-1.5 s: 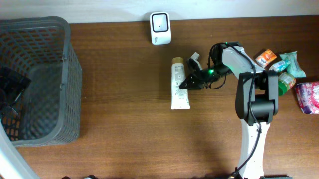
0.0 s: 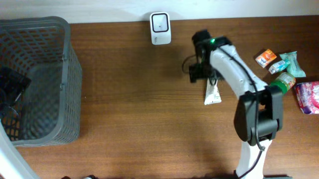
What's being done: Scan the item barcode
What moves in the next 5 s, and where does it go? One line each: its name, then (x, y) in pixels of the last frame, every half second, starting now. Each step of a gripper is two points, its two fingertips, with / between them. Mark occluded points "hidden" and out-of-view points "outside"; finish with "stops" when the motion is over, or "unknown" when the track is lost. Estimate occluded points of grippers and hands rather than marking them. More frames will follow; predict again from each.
white tube with gold cap: (213, 79) (202, 80) (191, 82) (186, 84) (177, 77) (168, 42) (215, 55) (262, 68) (270, 73) stops
robot's right gripper: (197, 82)/(219, 80) (205, 83)/(214, 85) (197, 85)/(199, 84) (159, 91)/(175, 86) (177, 90)/(179, 89) (157, 32)/(157, 32) (162, 37)/(162, 37) (269, 60)/(271, 60) (268, 48)/(291, 61) (237, 125)/(266, 127) (238, 118)/(267, 121)

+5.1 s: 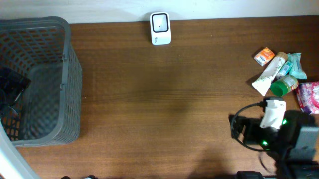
robot's left gripper: (3, 116)/(23, 85) (3, 116)/(23, 85) (3, 116)/(23, 85) (3, 116)/(23, 85) (10, 112)/(31, 83) (91, 89)/(121, 99) (102, 98)/(130, 111) (126, 115)/(149, 137) (116, 114)/(140, 125) (87, 113)/(113, 113) (80, 114)/(107, 112)
robot's right gripper: (231, 114)/(258, 116) (220, 111)/(245, 106) (225, 109)/(251, 106) stops

